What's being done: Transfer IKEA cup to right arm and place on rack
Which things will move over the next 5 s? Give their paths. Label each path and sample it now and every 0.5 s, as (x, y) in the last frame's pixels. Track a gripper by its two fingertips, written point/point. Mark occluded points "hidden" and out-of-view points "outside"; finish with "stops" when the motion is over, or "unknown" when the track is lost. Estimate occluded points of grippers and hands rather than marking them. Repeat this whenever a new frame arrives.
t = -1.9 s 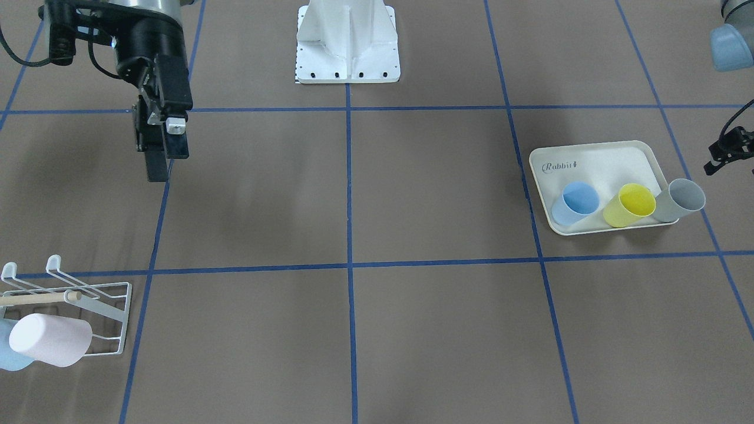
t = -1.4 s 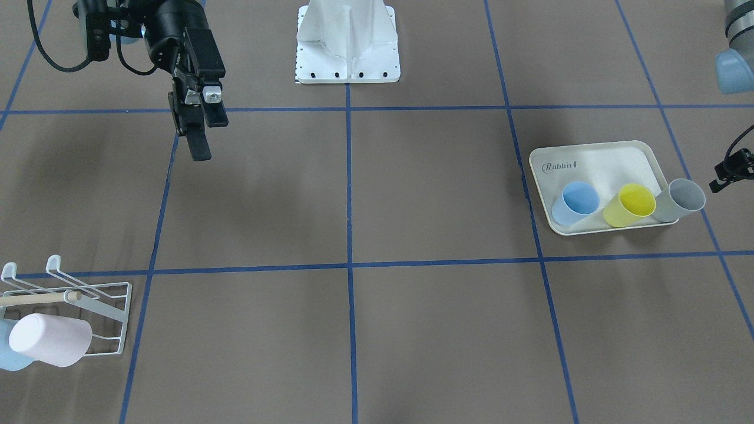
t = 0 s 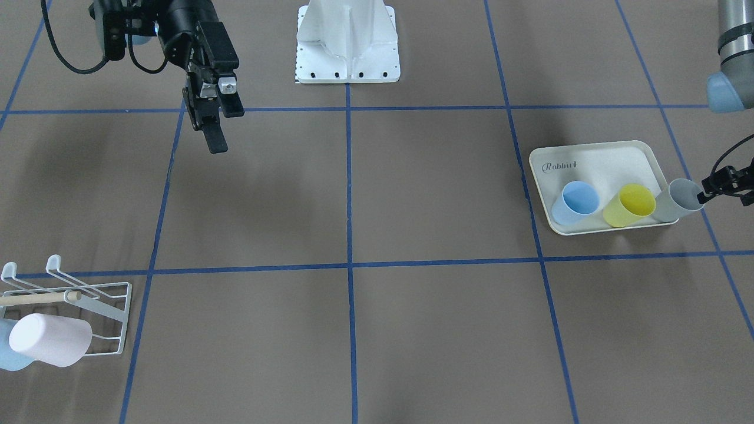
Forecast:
grey cup: (680, 200) (680, 200) (680, 200) (680, 200) (695, 198) (718, 197) (744, 205) (737, 198) (694, 171) (613, 146) (530, 122)
robot's left gripper: (742, 203)/(702, 200) (725, 204)/(688, 201) (706, 205)/(688, 203) (703, 204)/(688, 203) (695, 200)/(694, 200) (742, 196)/(741, 196) outside outside (709, 166)/(708, 166) (639, 154)/(639, 153) (538, 135)/(538, 134)
robot's right gripper: (236, 119)/(221, 153) (234, 121)/(219, 154) (234, 121)/(219, 154) (234, 121)/(219, 154) (233, 121)/(218, 154) (233, 129)/(217, 160) (249, 113)/(235, 148) (277, 86)/(269, 125) (326, 52)/(319, 95) (368, 55)/(356, 94) (374, 62)/(360, 99)

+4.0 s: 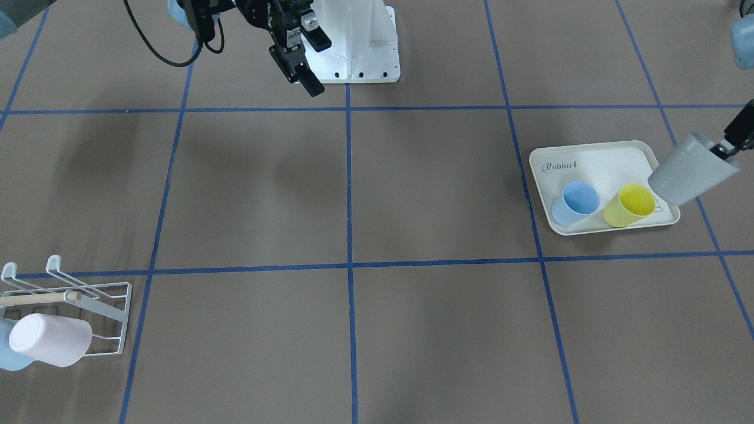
grey cup: (693, 170) (610, 145) (528, 121) (463, 103) (424, 91) (397, 85) (390, 86) (383, 85) (377, 84) (371, 83) (366, 86)
robot's left gripper: (707, 165)/(706, 165) (636, 154)/(636, 153) (535, 134)/(535, 133) (454, 106)/(454, 105) (414, 94)/(415, 93) (399, 93)/(400, 93) (395, 93)/(395, 92) (381, 92)/(382, 92) (375, 89)/(375, 88) (375, 90)/(375, 89) (375, 97)/(378, 85)
robot's right gripper: (327, 52)/(321, 94) (368, 55)/(356, 94) (374, 62)/(361, 99) (370, 70)/(365, 104) (367, 69)/(366, 103) (365, 70)/(365, 104) (366, 74)/(364, 107) (366, 77)/(364, 109) (365, 78)/(364, 110) (366, 79)/(364, 110) (368, 88)/(367, 111)

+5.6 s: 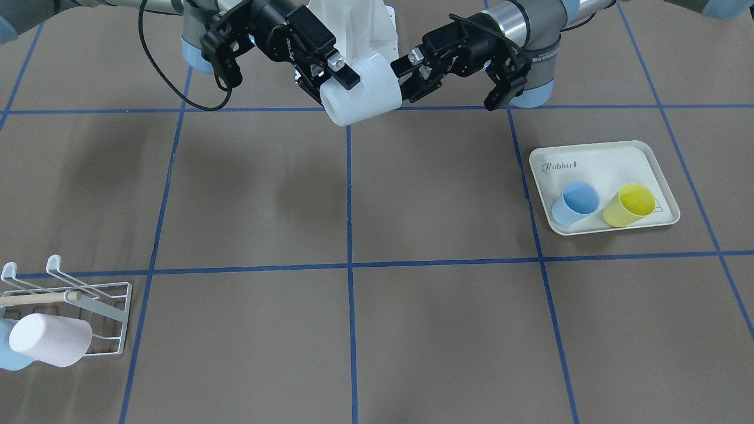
grey cup: (360, 90) (306, 136) (252, 182) (187, 227) (47, 259) hidden hidden hidden hidden hidden hidden
robot's left gripper: (384, 102)/(393, 72) (404, 118)/(406, 85) (455, 154)/(450, 124) (543, 188)/(528, 164) (612, 199)/(590, 181) (697, 192)/(664, 179) (743, 187)/(703, 177) stops
robot's right gripper: (357, 88)/(356, 114) (317, 124)/(310, 150) (273, 178)/(253, 198) (201, 225)/(170, 233) (55, 263)/(17, 259) outside outside outside outside outside outside

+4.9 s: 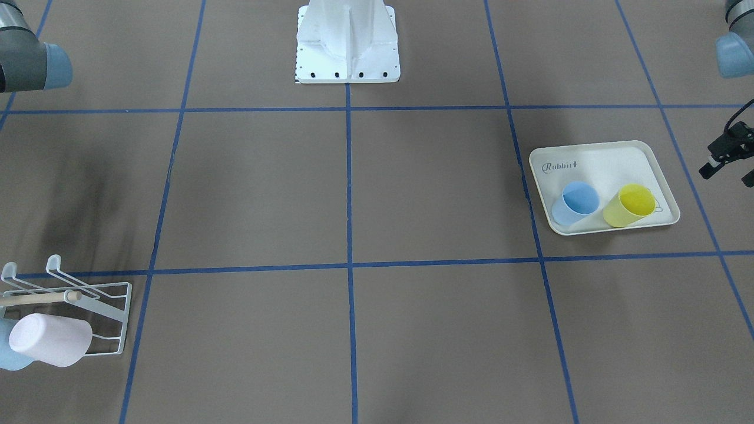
robot's left gripper: (744, 185)/(704, 176) (744, 185)/(704, 176) (744, 185)/(704, 176) (744, 184)/(704, 176) (745, 184)/(704, 176) (744, 184)/(704, 176) (743, 181)/(704, 173) (734, 178)/(696, 171) (697, 182)/(661, 176) (687, 200)/(651, 197) (679, 203)/(643, 200)
robot's right gripper: outside outside outside outside outside outside outside outside (7, 186)/(13, 211) (50, 160)/(65, 193) (72, 152)/(89, 186)

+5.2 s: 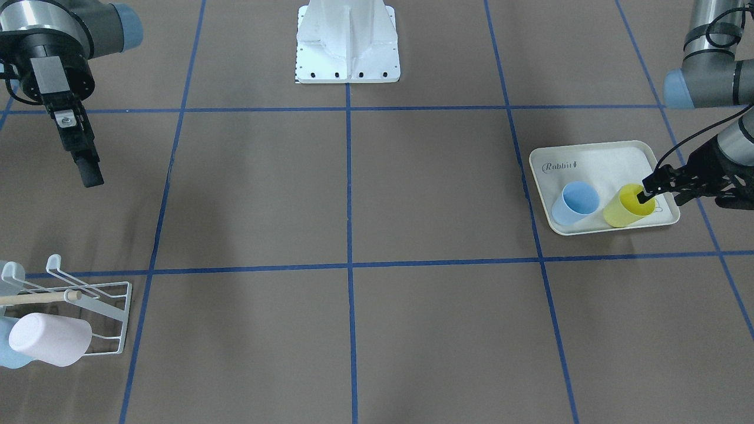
yellow cup: (629, 205) (629, 205) (629, 204) (634, 204) (674, 207) (714, 211) (710, 205) (670, 193) (593, 169) (508, 142) (423, 115)
robot's left gripper: (676, 203)/(640, 200) (667, 206)/(637, 204) (658, 206)/(634, 204) (647, 205)/(646, 204) (701, 205)/(700, 205) (751, 205)/(750, 205) (744, 201)/(743, 201) (684, 189)/(684, 189) (582, 160)/(583, 160) (461, 122)/(461, 121) (429, 124)/(429, 123)
robot's right gripper: (78, 151)/(94, 186) (82, 151)/(98, 185) (83, 152)/(98, 185) (85, 151)/(100, 185) (96, 154)/(109, 186) (120, 154)/(130, 185) (139, 147)/(151, 179) (165, 136)/(176, 170) (196, 125)/(205, 159) (243, 105)/(249, 142) (300, 90)/(302, 126)

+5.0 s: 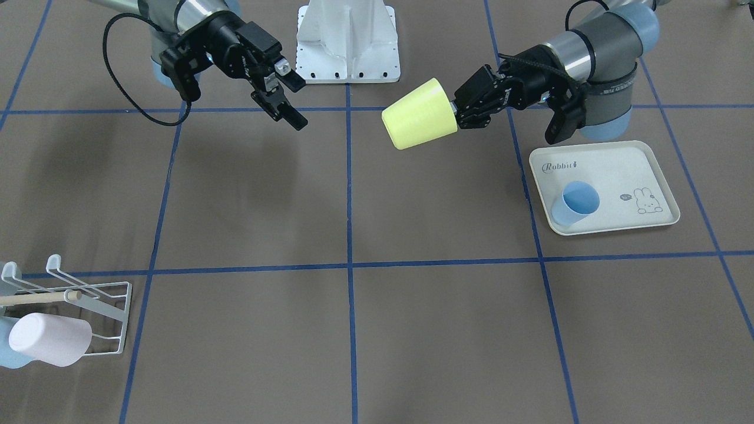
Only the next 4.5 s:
yellow cup: (419, 114) (426, 134) (421, 140) (407, 134) (394, 130) (383, 125) (372, 121) (367, 120) (363, 122) (360, 124)
robot's left gripper: (429, 125)/(429, 124) (430, 143)/(430, 142) (432, 153)/(432, 153) (416, 145)/(416, 144) (399, 138)/(399, 137) (389, 134)/(389, 134) (380, 131)/(380, 130) (374, 129)/(374, 128) (374, 130)/(375, 128) (382, 139)/(385, 112)
robot's right gripper: (303, 91)/(305, 127) (349, 98)/(347, 131) (373, 100)/(368, 133) (372, 108)/(367, 140) (370, 114)/(365, 145) (369, 117)/(364, 148) (368, 119)/(363, 149) (369, 119)/(364, 149) (369, 129)/(366, 150) (365, 132)/(362, 154)

